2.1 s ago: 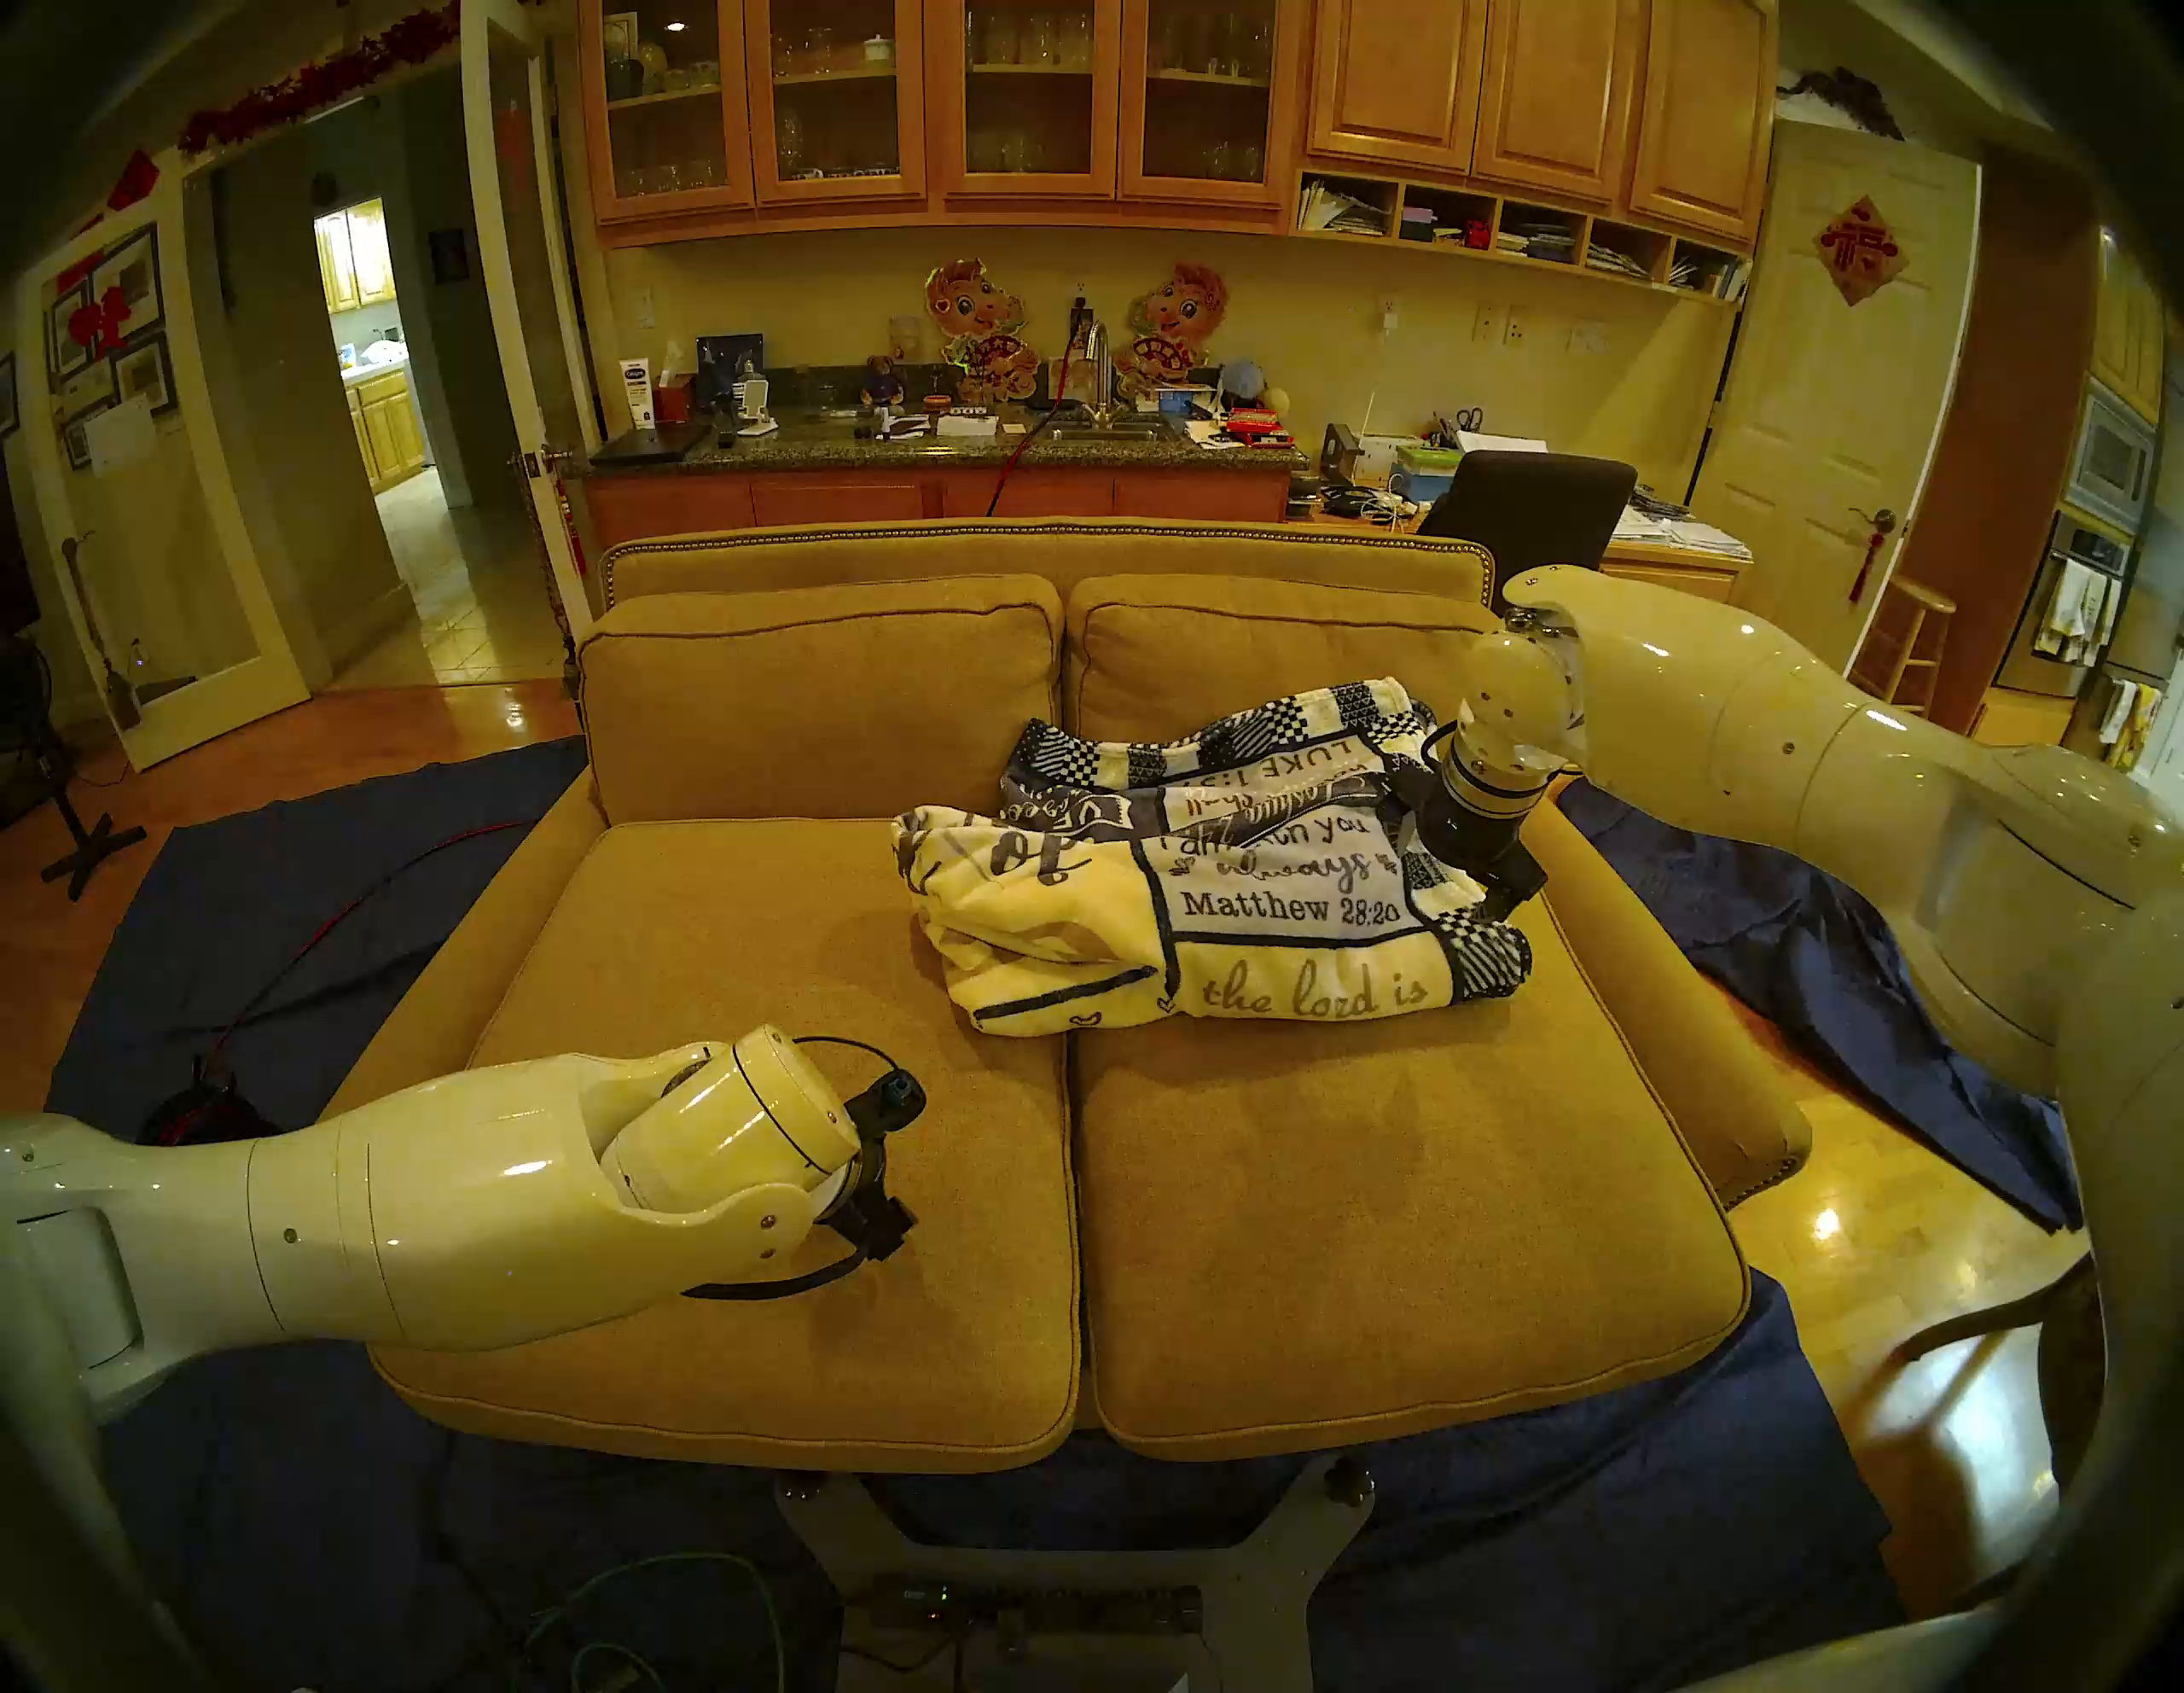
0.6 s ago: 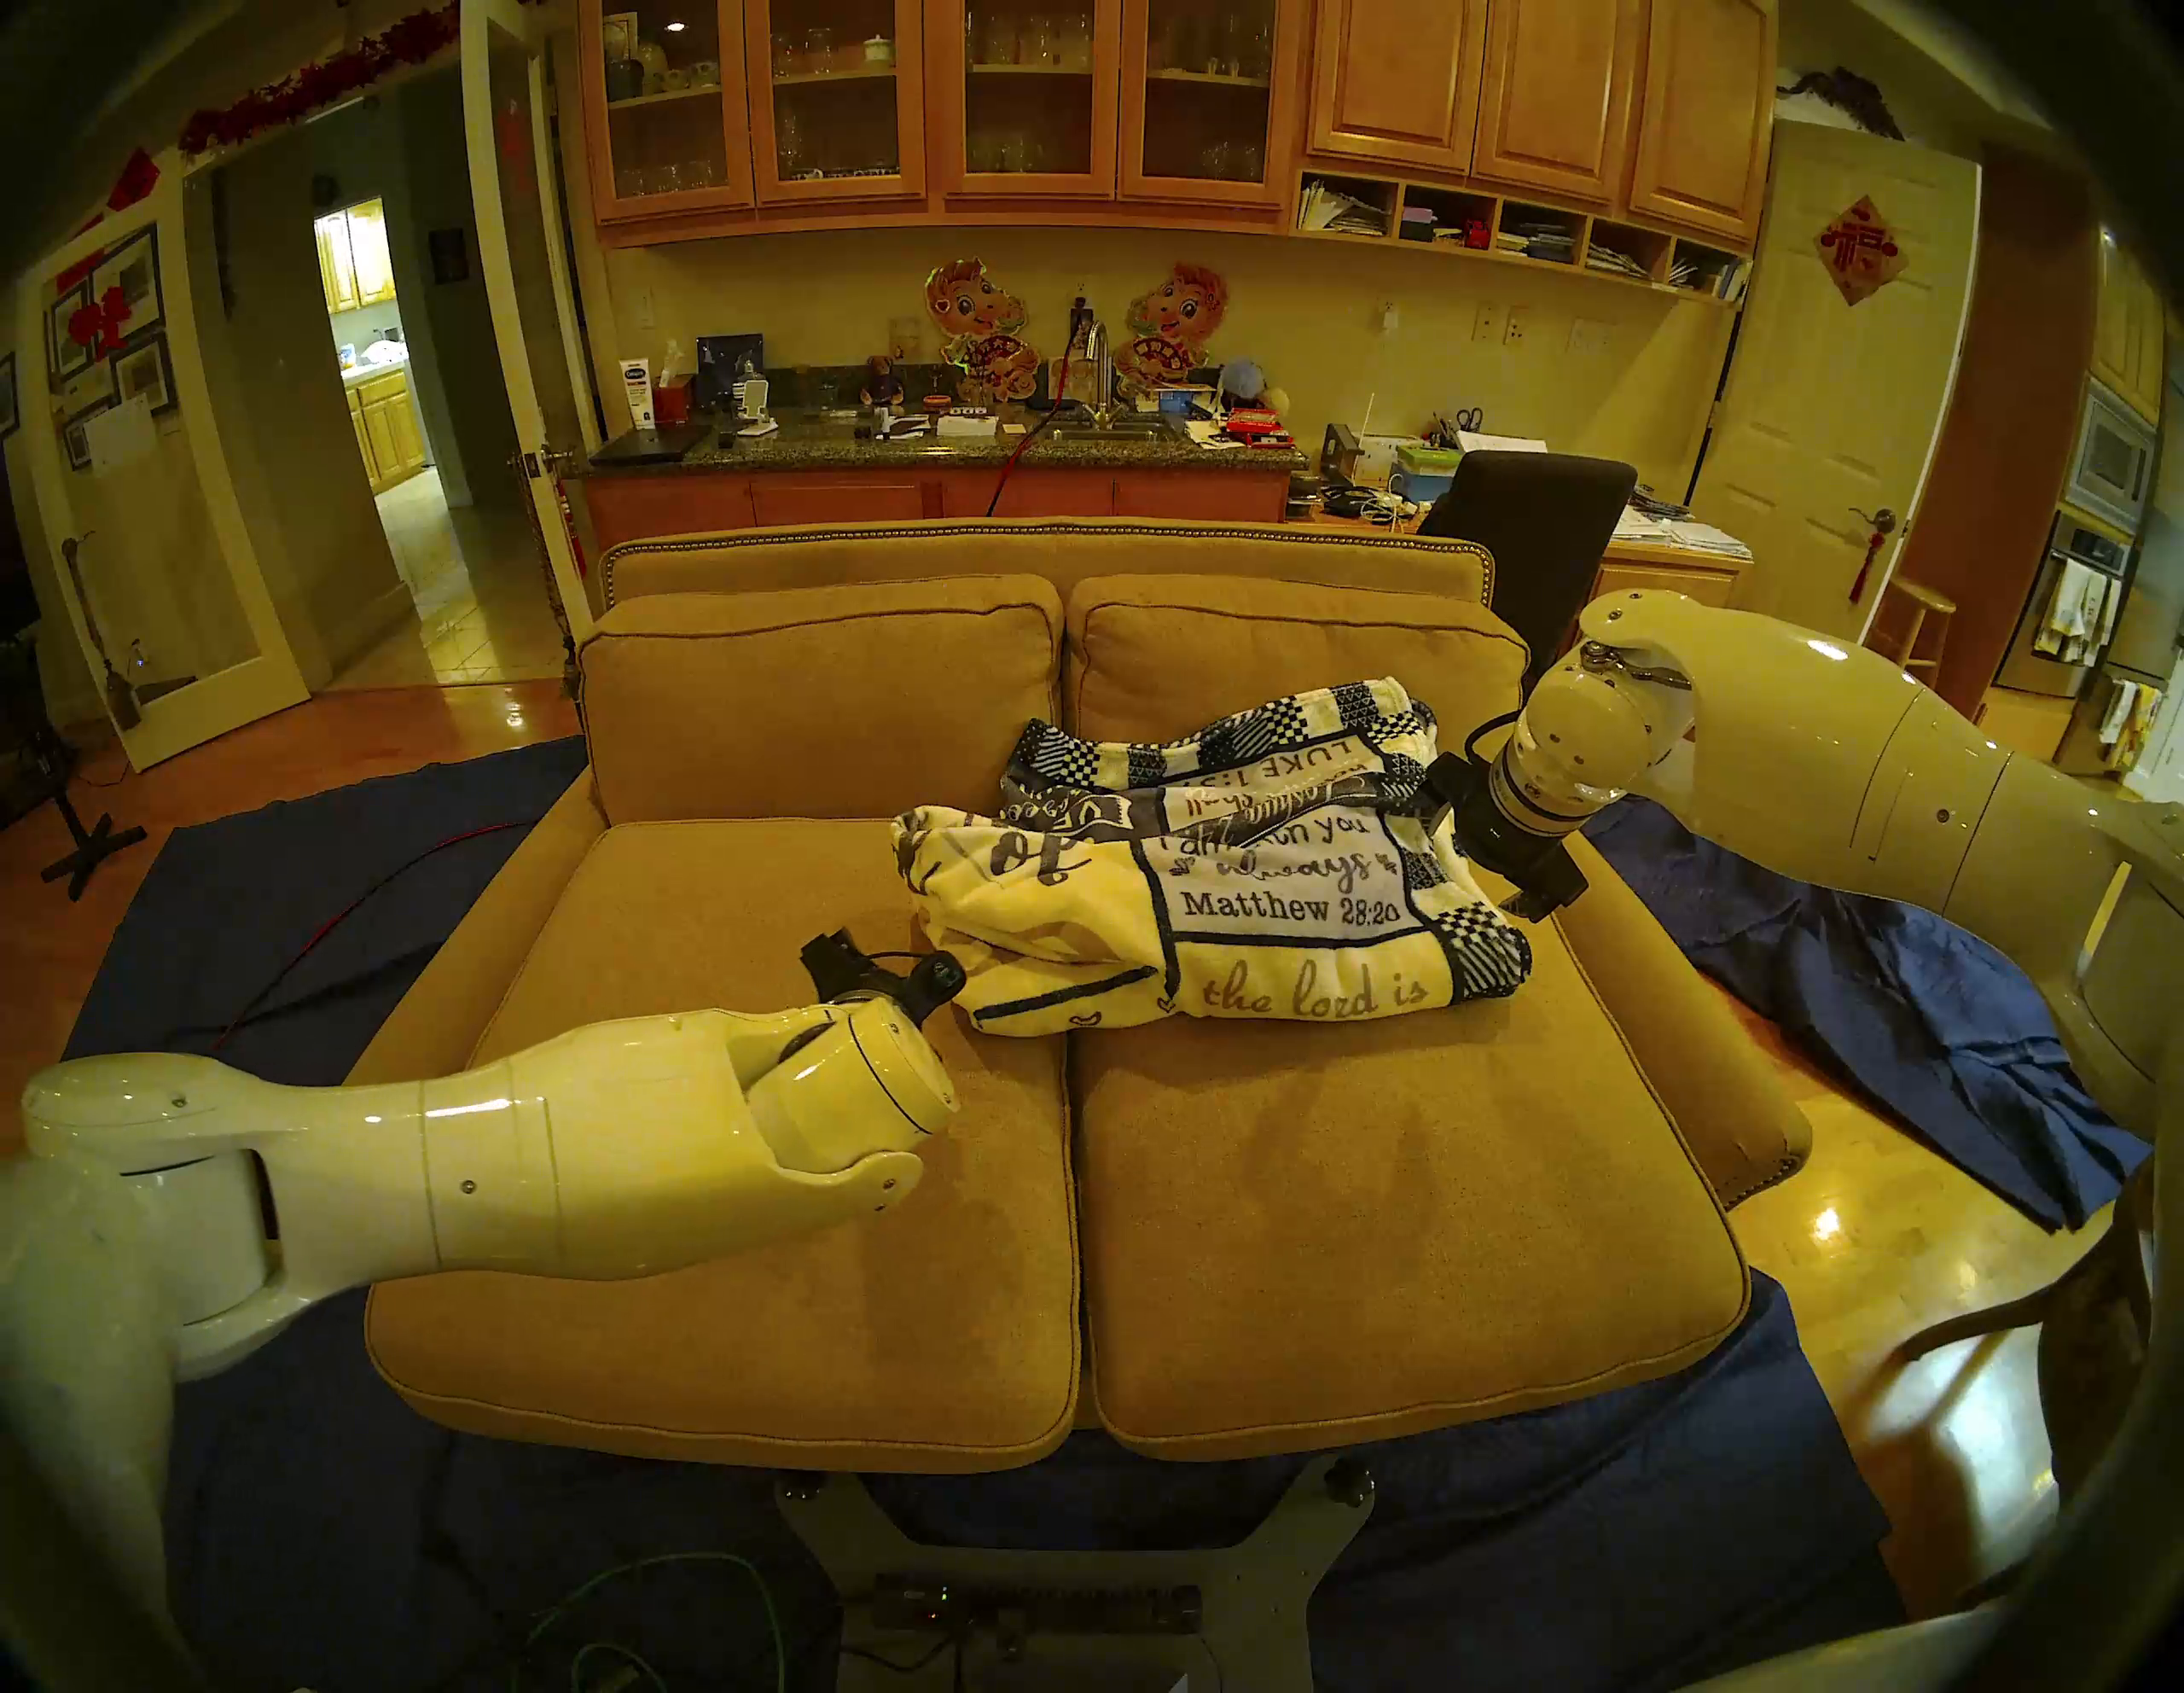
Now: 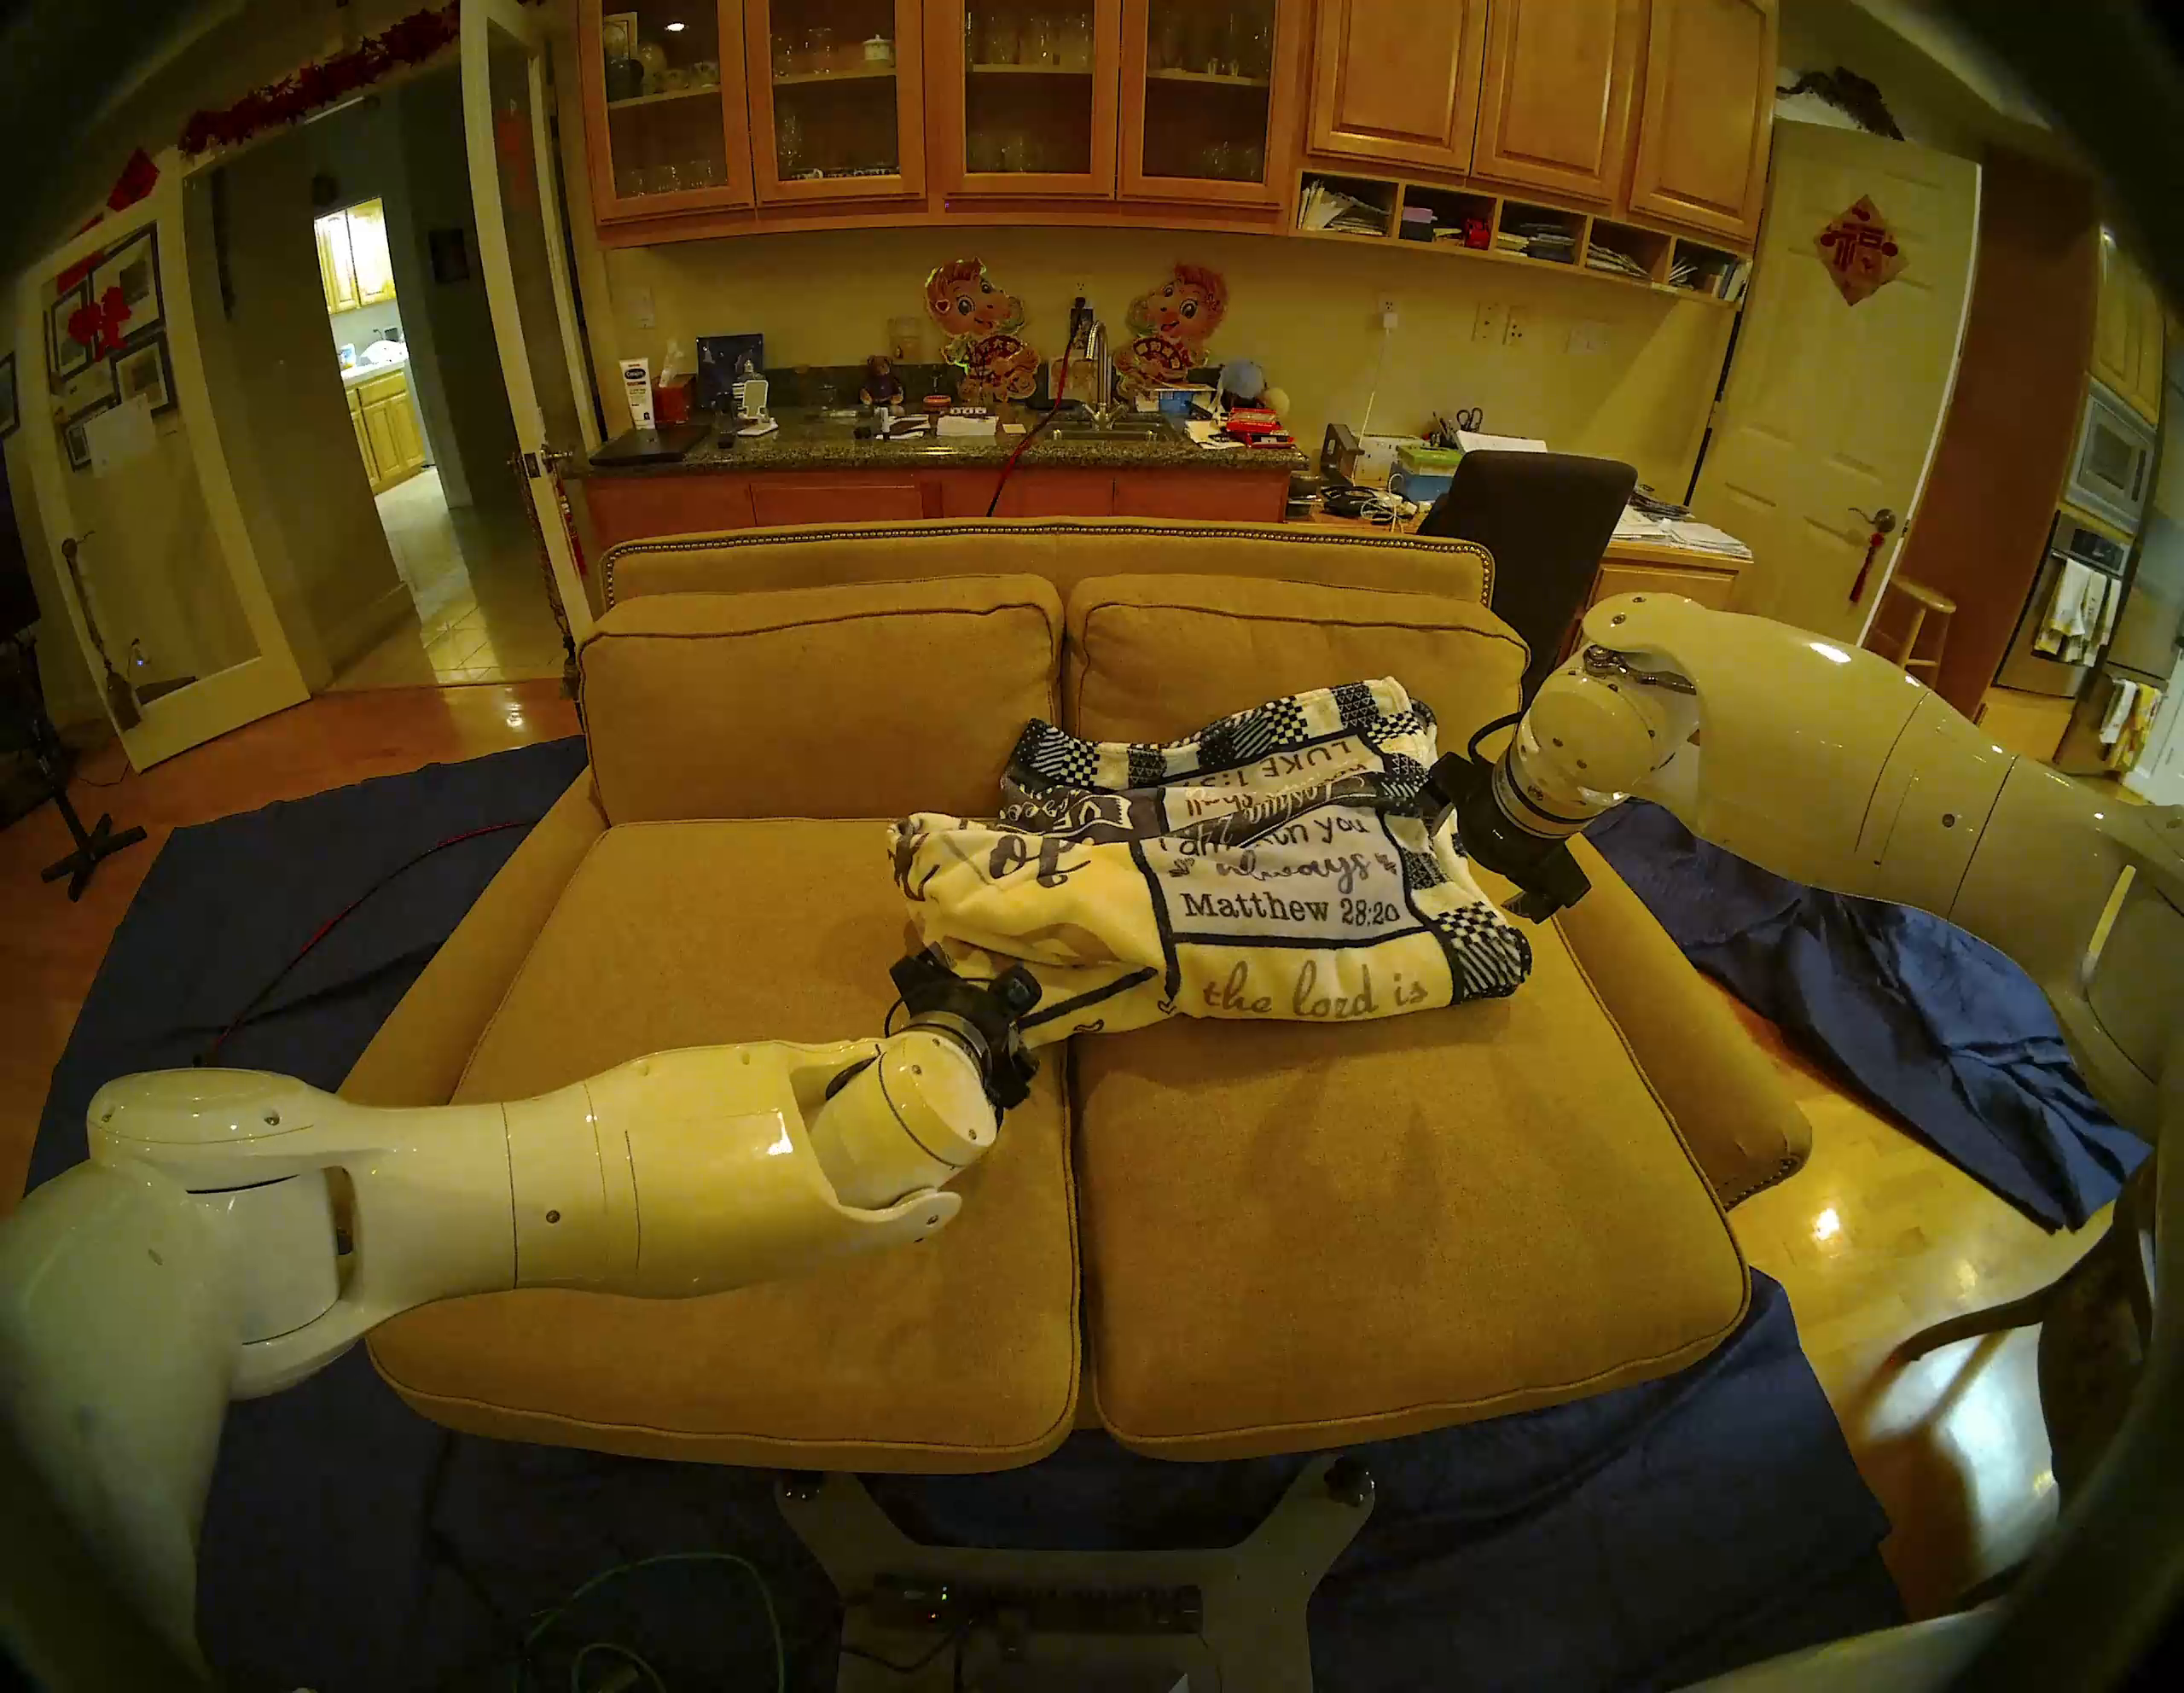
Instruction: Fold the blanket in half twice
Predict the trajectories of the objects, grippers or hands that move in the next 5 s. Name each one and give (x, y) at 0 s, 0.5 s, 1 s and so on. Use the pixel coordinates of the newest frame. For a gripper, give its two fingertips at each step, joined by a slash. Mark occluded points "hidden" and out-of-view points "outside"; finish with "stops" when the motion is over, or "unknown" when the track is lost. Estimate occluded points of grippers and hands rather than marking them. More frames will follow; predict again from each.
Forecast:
robot's left gripper: (941, 962)/(999, 1029) (953, 1007)/(1004, 1083) (932, 989)/(972, 1067) (964, 972)/(1001, 1050) (963, 993)/(1000, 1068) (985, 1024)/(989, 1034) (972, 1029)/(974, 1037) (960, 1032)/(962, 1038) stops
robot's right gripper: (1516, 888)/(1449, 819) (1517, 889)/(1450, 820) (1518, 889)/(1451, 821) (1518, 889)/(1451, 821) (1518, 890)/(1451, 821) (1519, 890)/(1451, 821) (1519, 890)/(1452, 821) (1546, 925)/(1479, 857) (1513, 967)/(1451, 897) (1508, 969)/(1451, 898) (1488, 978)/(1436, 905)

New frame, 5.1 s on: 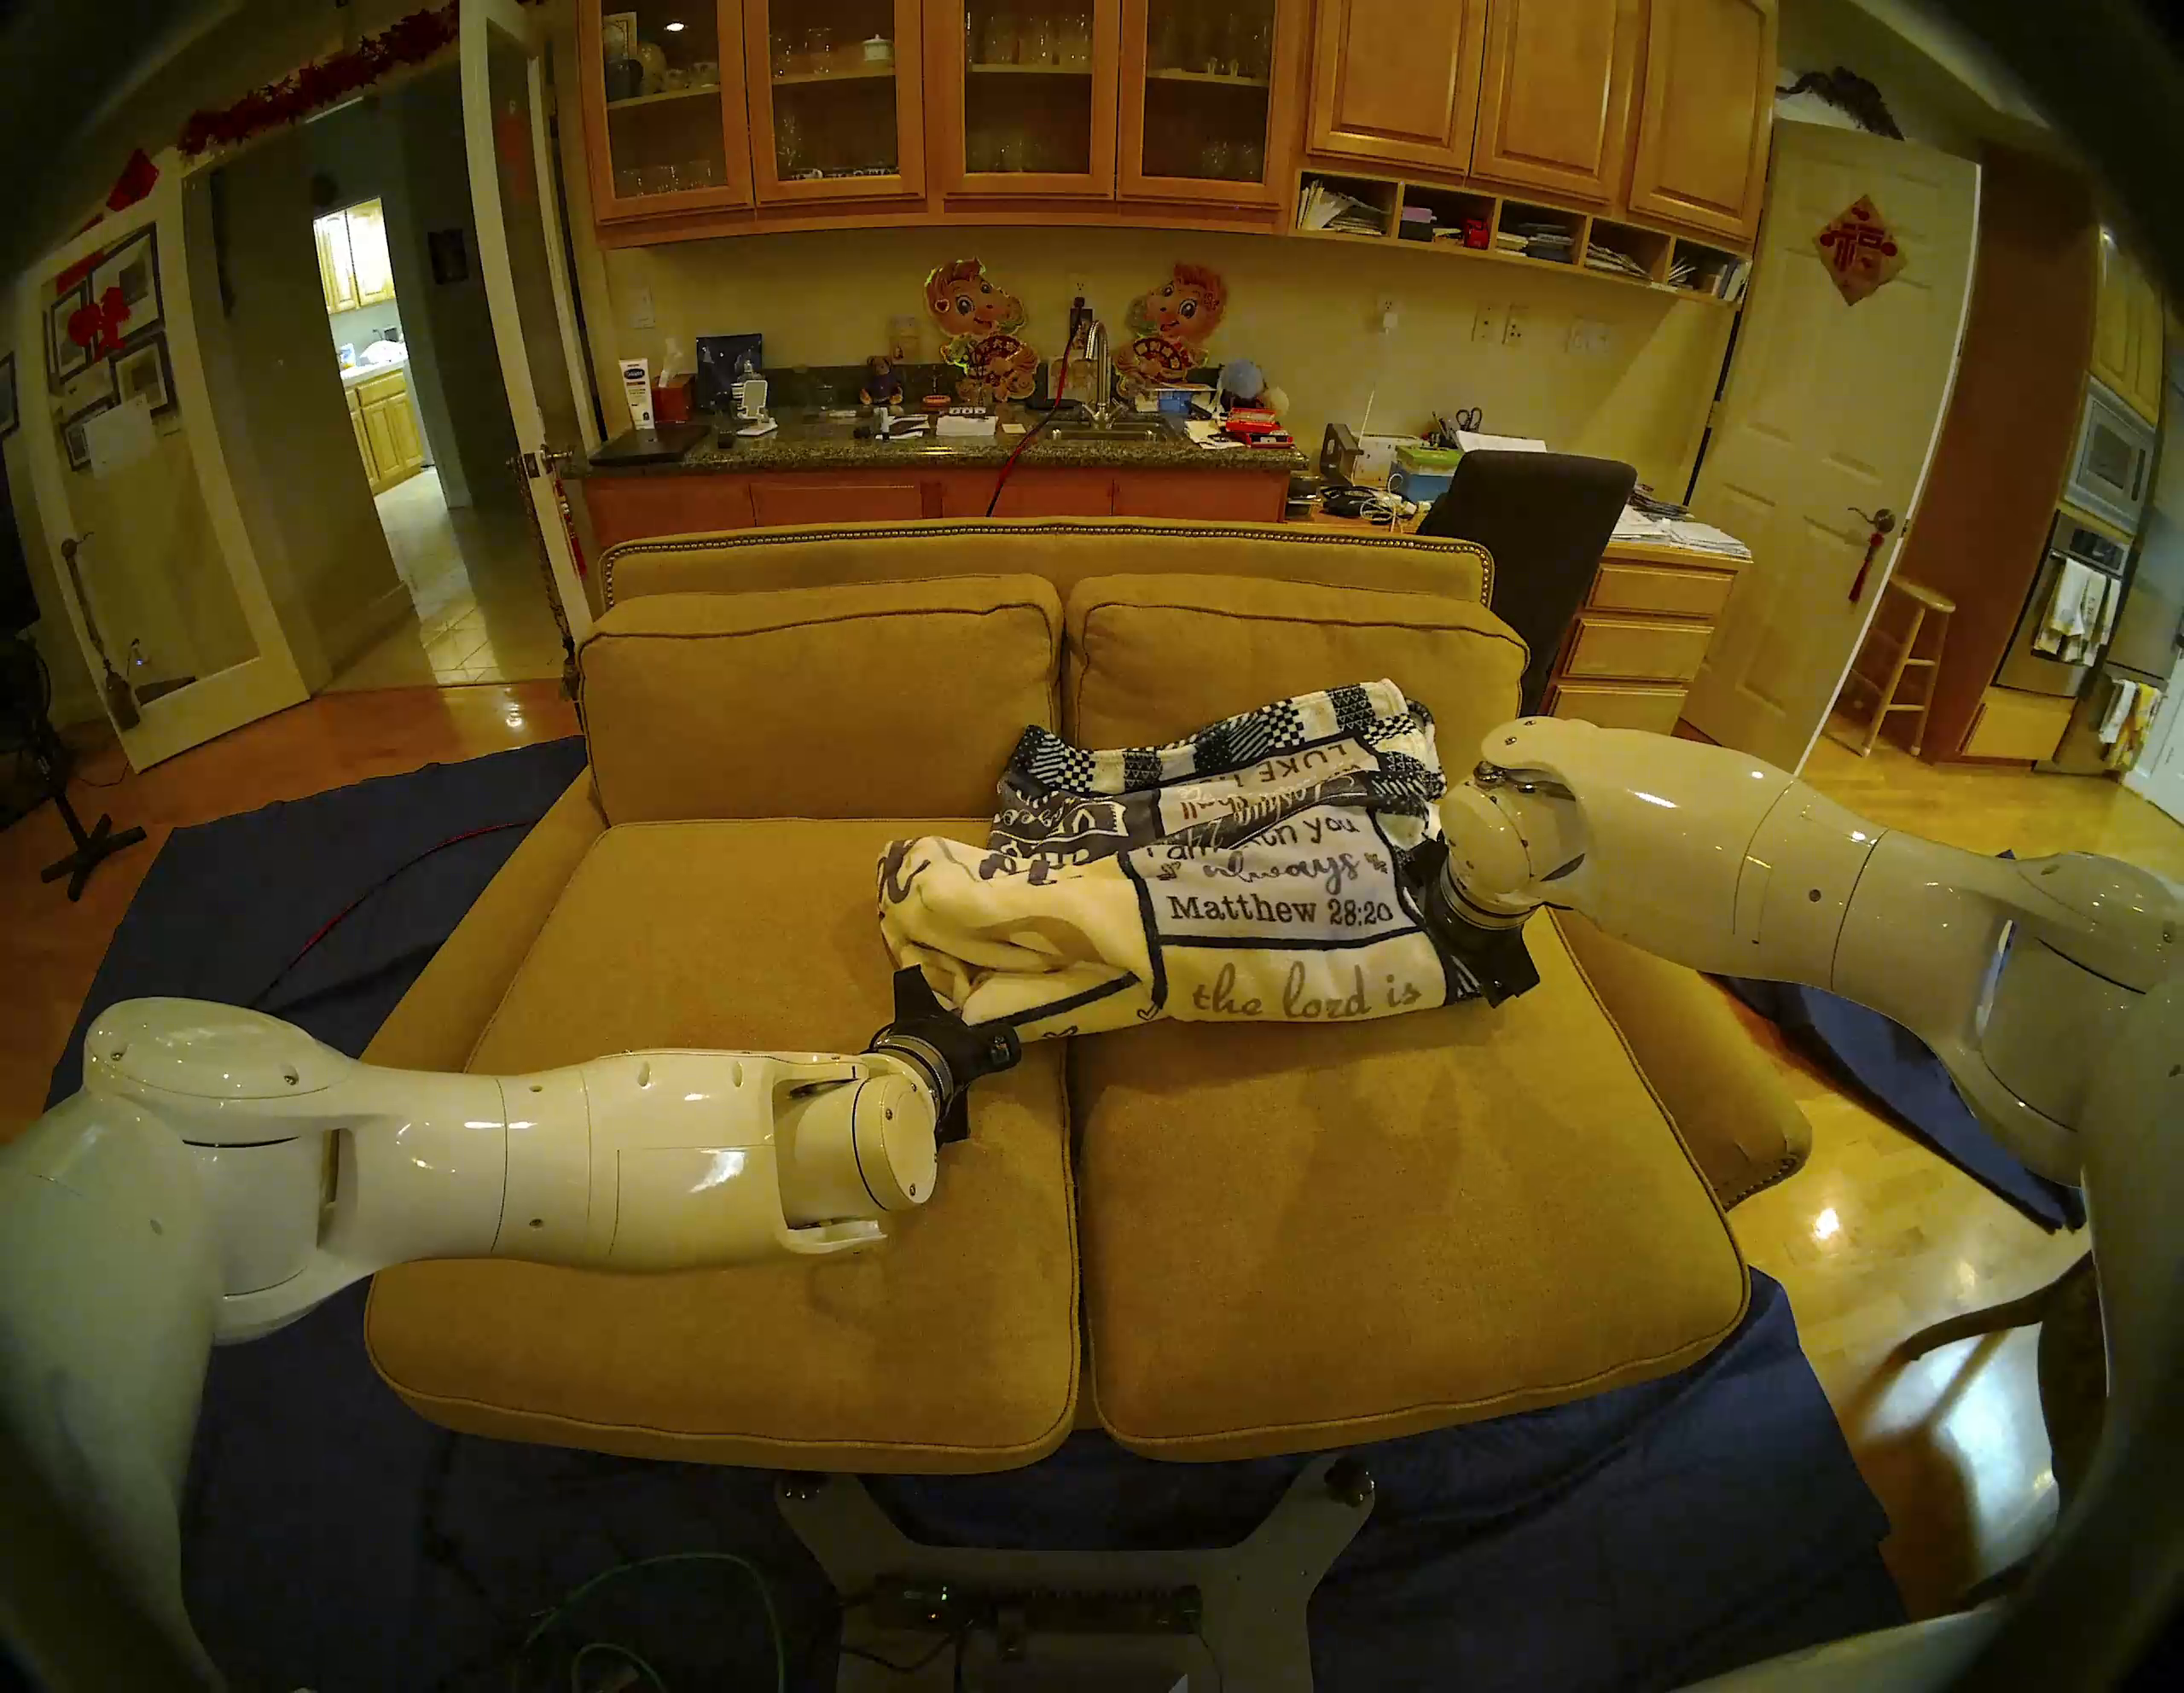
cream and navy blanket with printed text: (1201, 874) (1201, 874) (1201, 874) (1202, 880) (1203, 894) (1204, 909) (1215, 943) (1232, 990) (1252, 1027) (1263, 1037) (1273, 1044)
robot's left gripper: (951, 1030)/(952, 1036) (951, 1030)/(952, 1036) (951, 1030)/(952, 1036) (950, 1029)/(952, 1035) (950, 1033)/(952, 1039) (951, 1084)/(952, 1089) (951, 1151)/(952, 1156) (975, 1233)/(976, 1238) (978, 1329)/(978, 1333) (946, 1316)/(946, 1321) (905, 1248)/(915, 1366)
robot's right gripper: (1485, 974)/(1433, 902) (1474, 970)/(1423, 899) (1486, 971)/(1437, 900) (1475, 999)/(1429, 929) (1457, 946)/(1455, 943) (1511, 934)/(1508, 932) (1582, 948)/(1580, 946) (1632, 961)/(1630, 959) (1678, 960)/(1676, 958) (1695, 969)/(1693, 967) (1730, 973)/(1728, 971)

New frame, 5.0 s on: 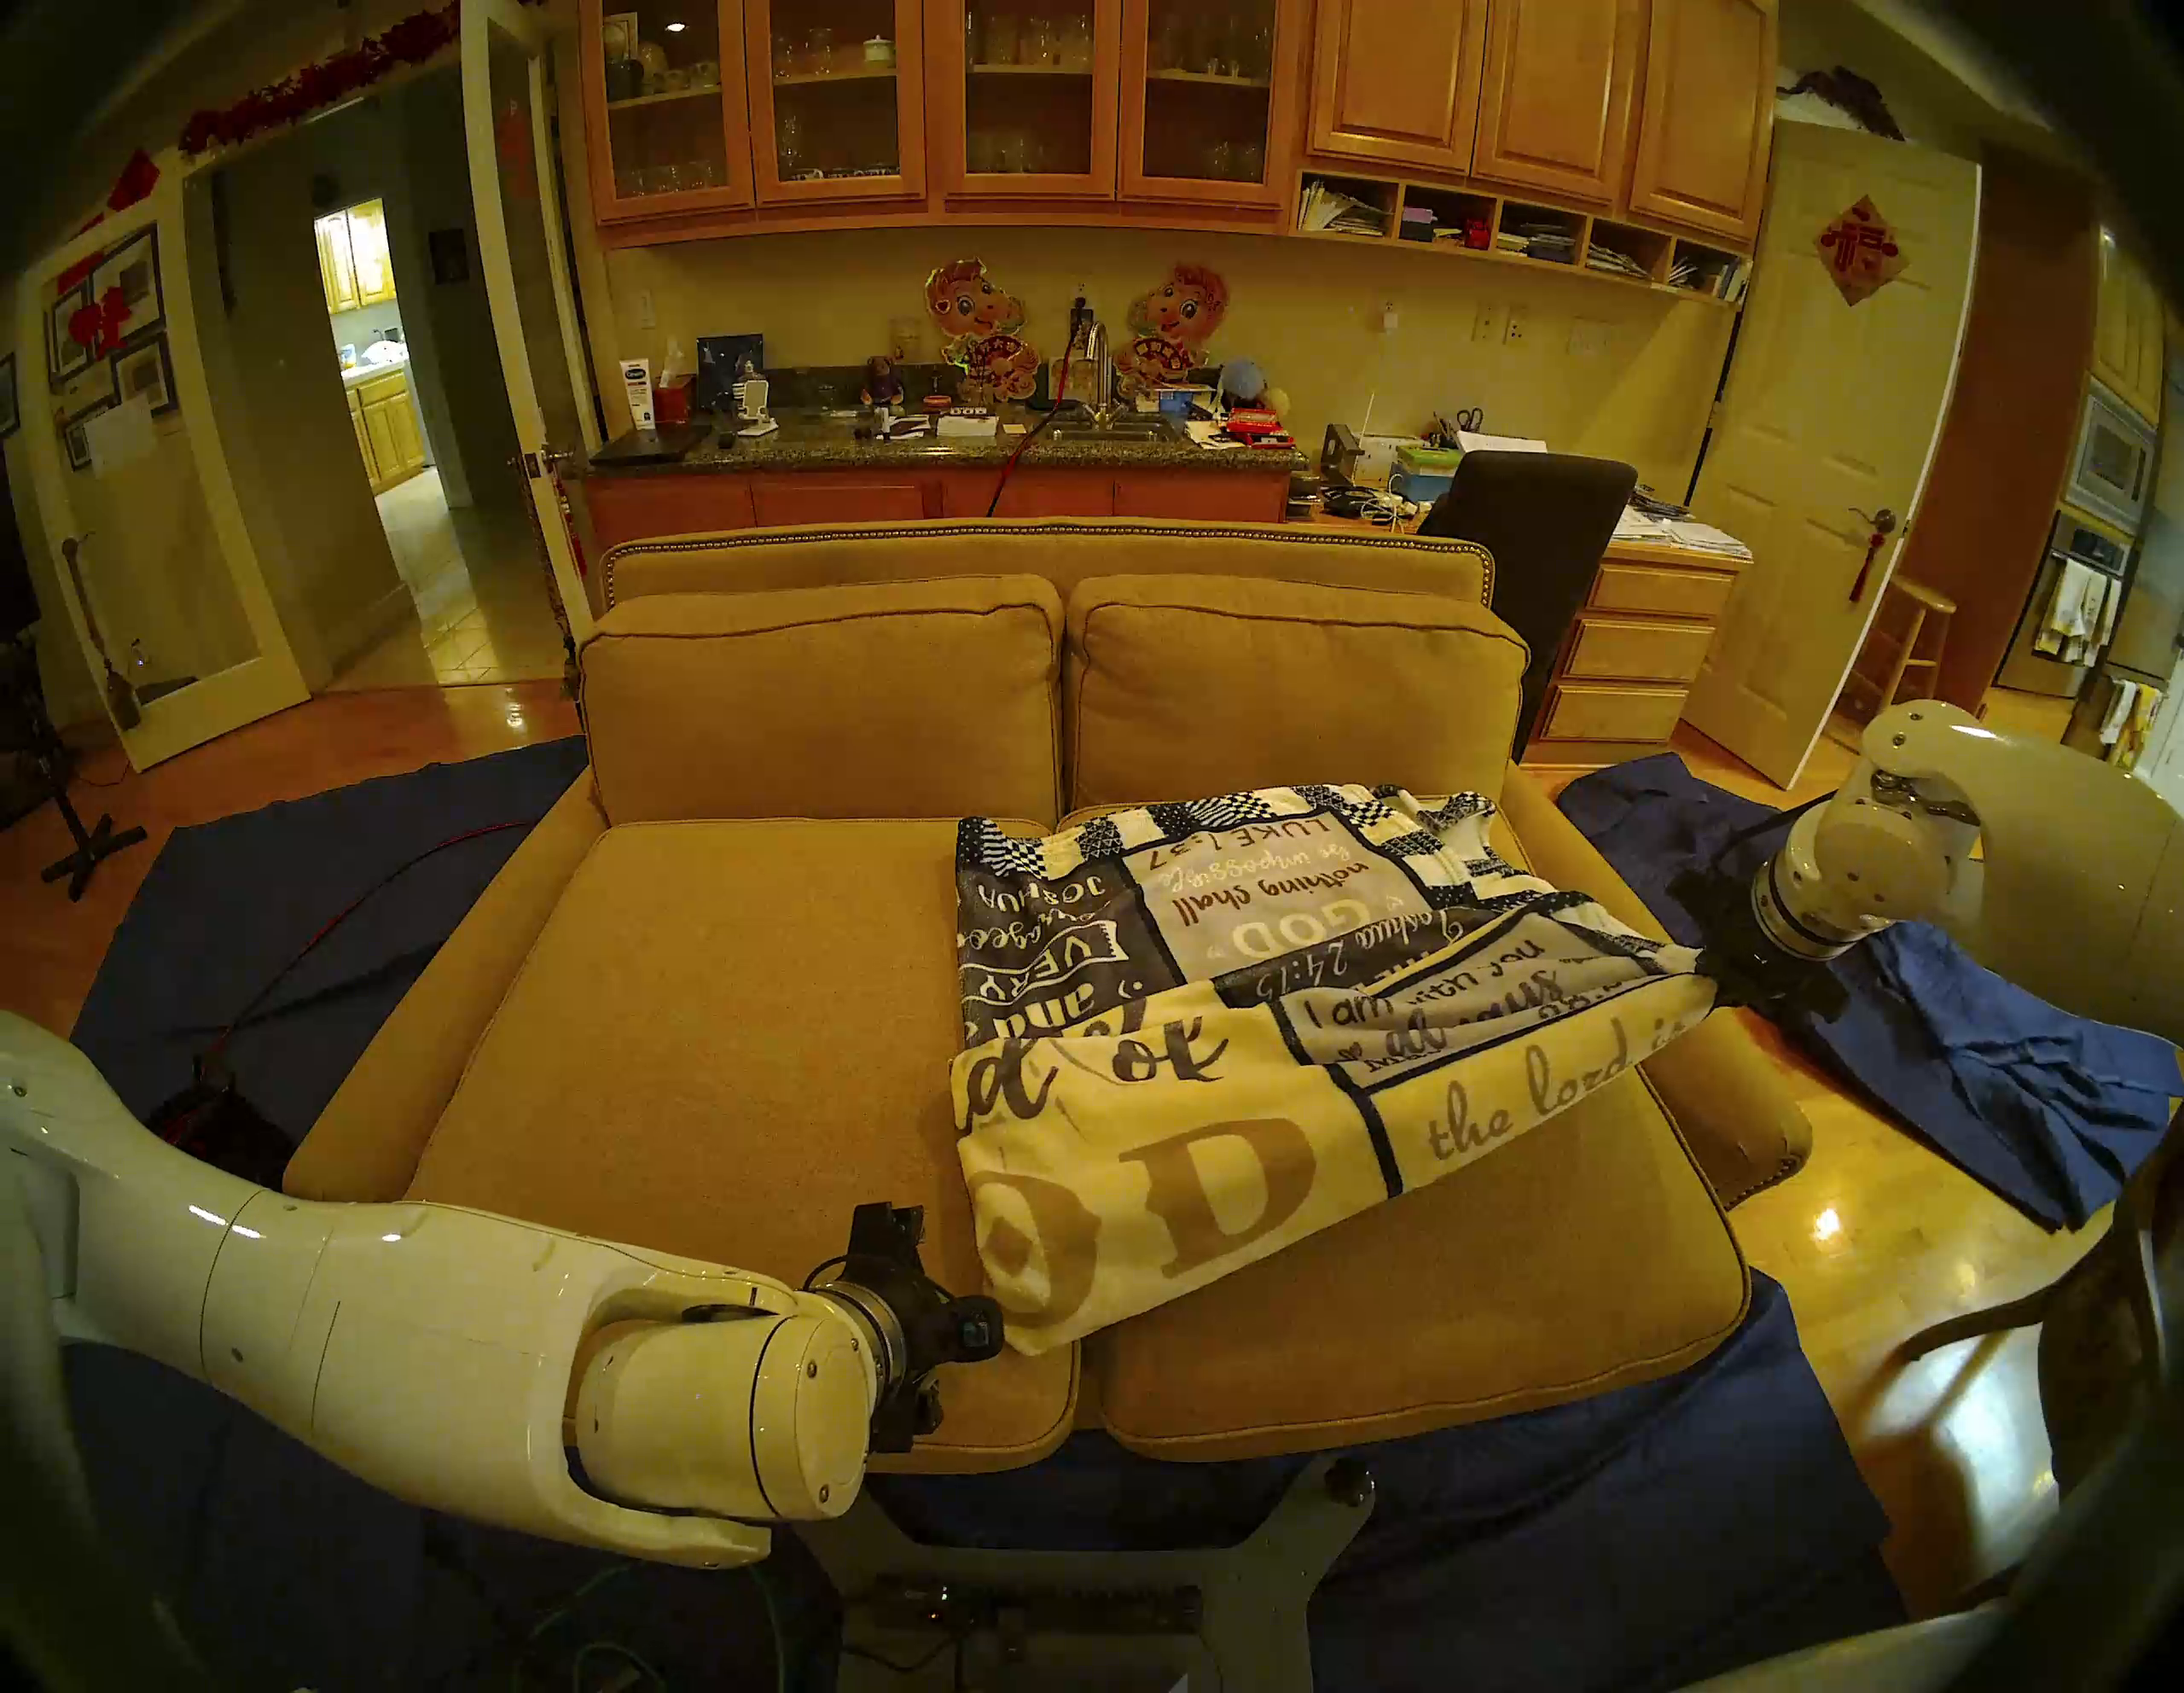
robot's left gripper: (905, 1248)/(915, 1366) (973, 1211)/(986, 1337) (1013, 1180)/(1030, 1302) (1094, 1156)/(1124, 1273) (1116, 1186)/(1149, 1303) (1112, 1217)/(1145, 1330) (1076, 1231)/(1090, 1341) (1075, 1213)/(1081, 1320) (1075, 1228)/(1078, 1269) (1065, 1266)/(1066, 1291) (1010, 1317)/(1009, 1340)
robot's right gripper: (1730, 973)/(1728, 971) (1770, 1016)/(1684, 951) stops

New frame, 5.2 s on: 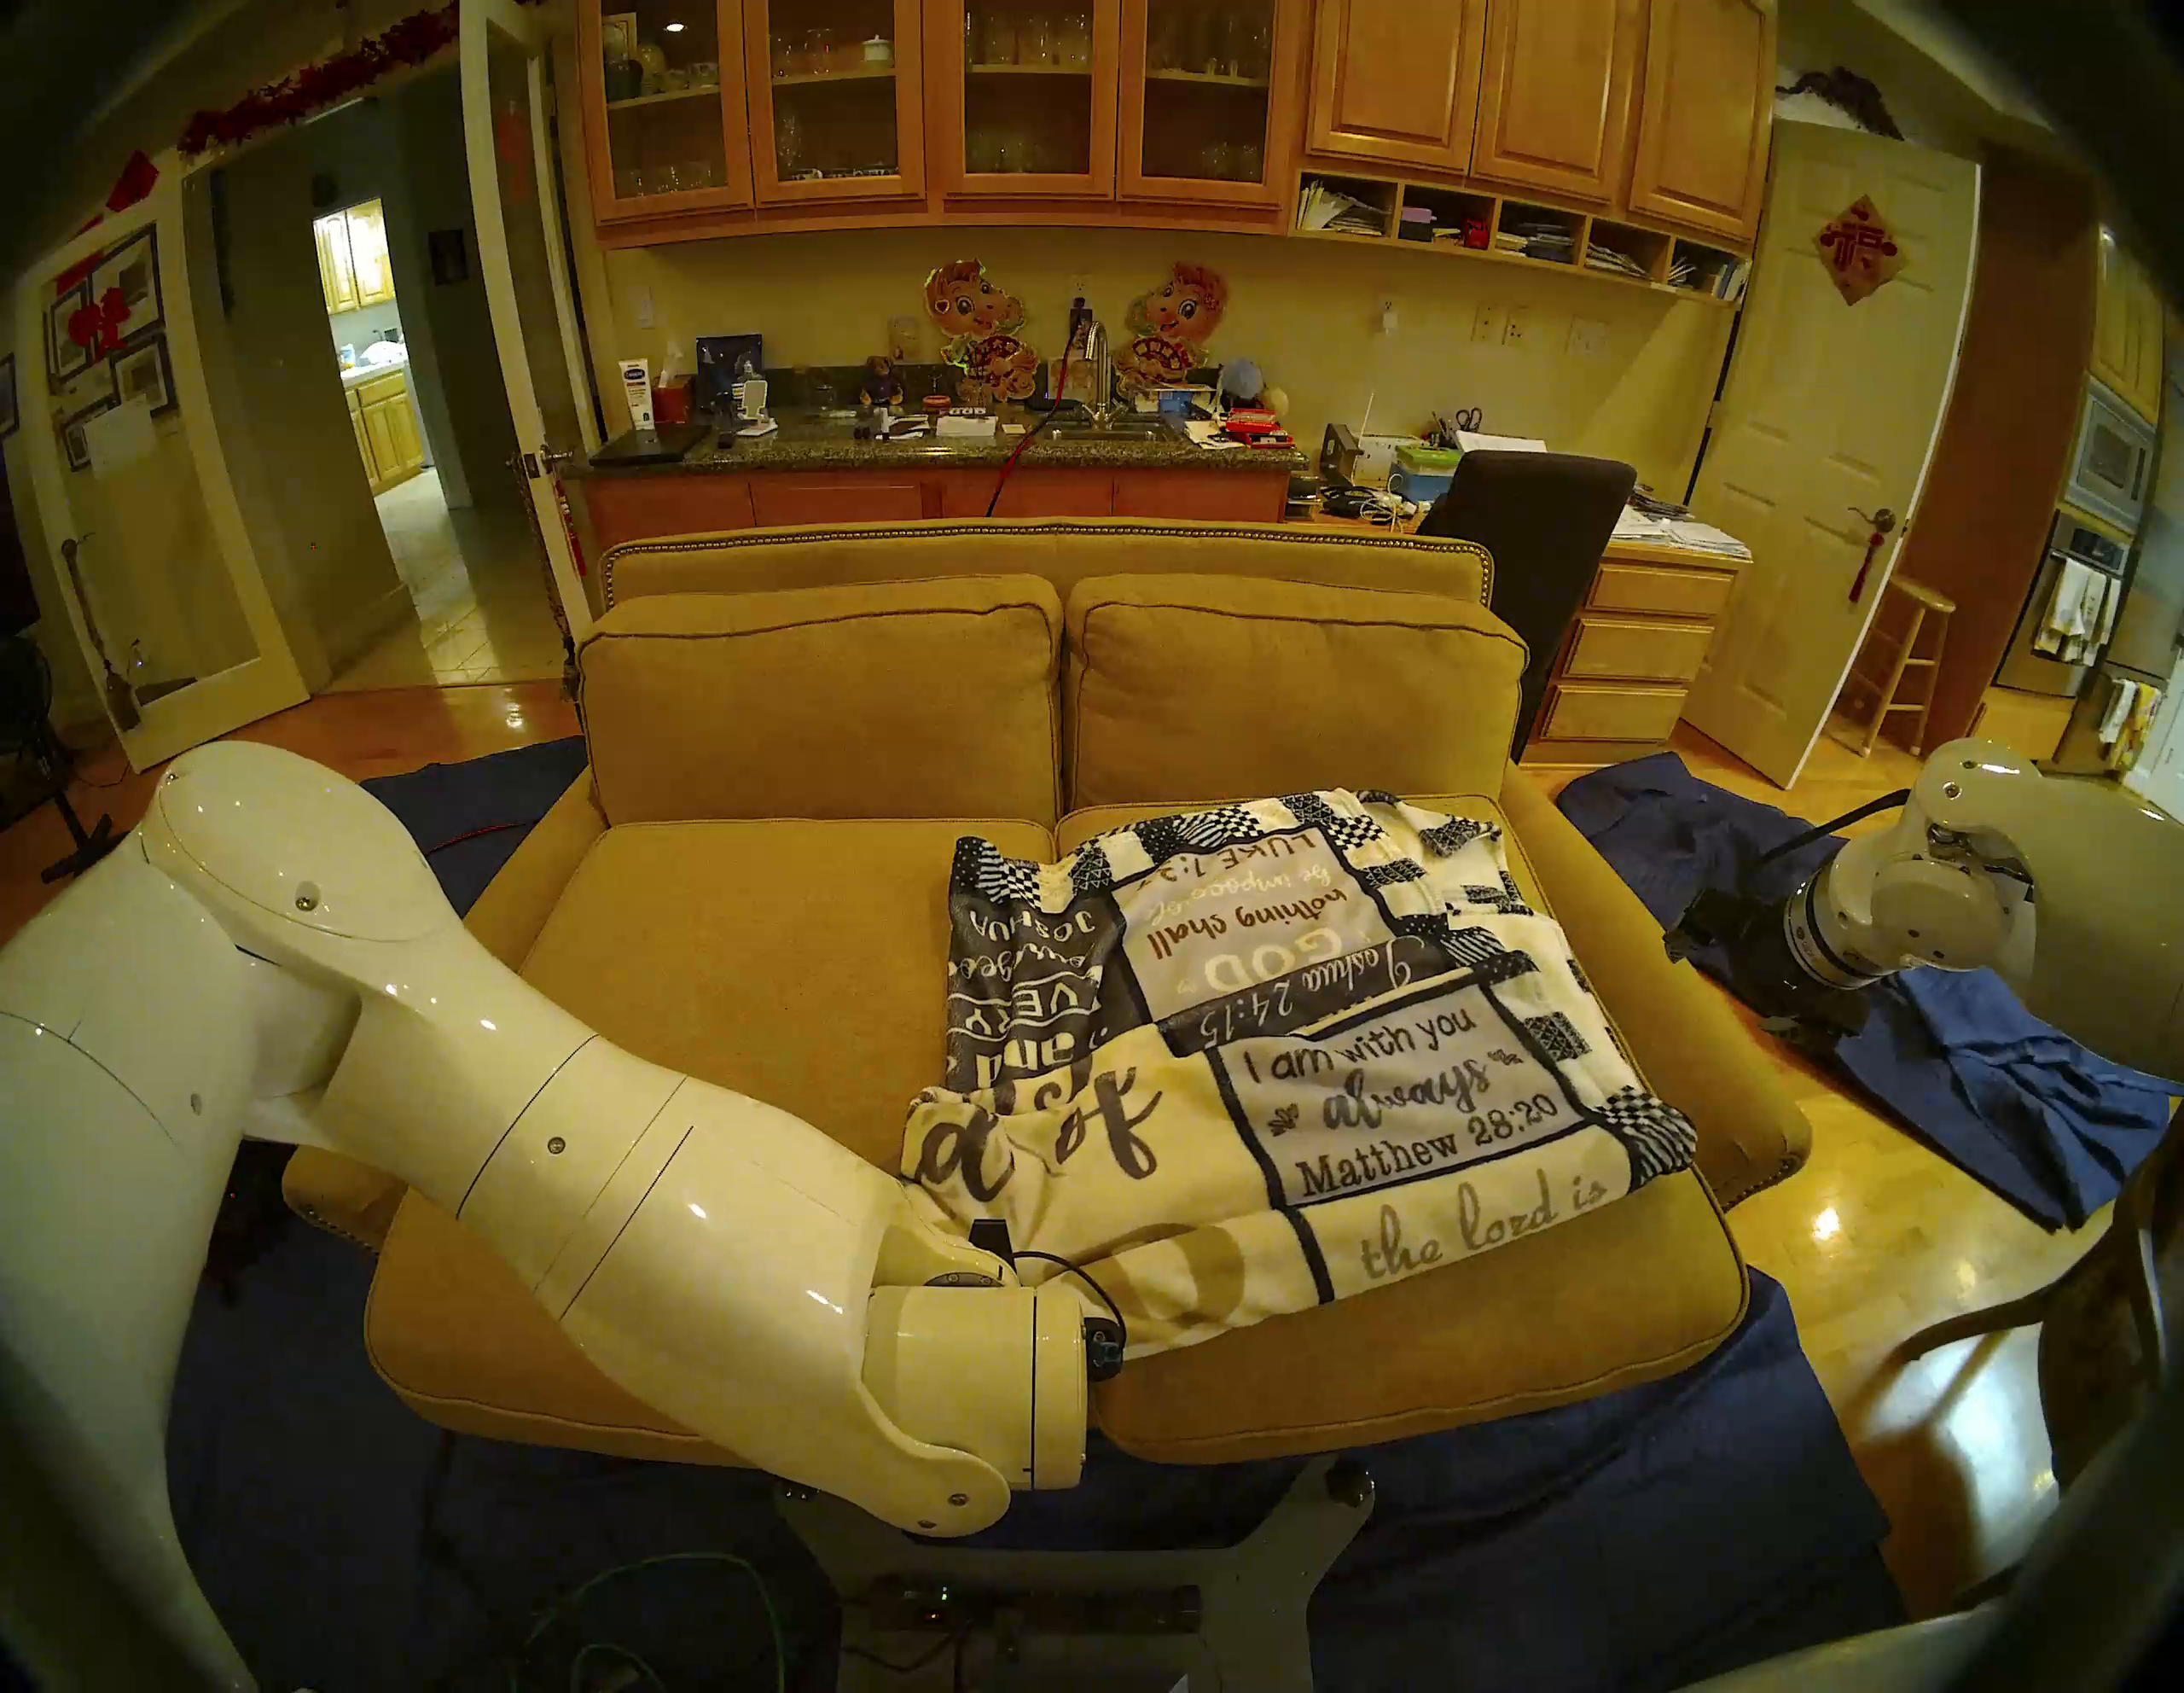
robot's right gripper: (1785, 1015)/(1701, 950) (1802, 1096)/(1716, 1029) (1795, 1104)/(1706, 1040) (1762, 1176)/(1681, 1103) (1681, 1192)/(1631, 1098) (1705, 1227)/(1661, 1133) (1687, 1221)/(1647, 1126) (1670, 1237)/(1631, 1142) (1641, 1212)/(1622, 1159) (1644, 1185)/(1643, 1182) (1657, 1177)/(1656, 1175)

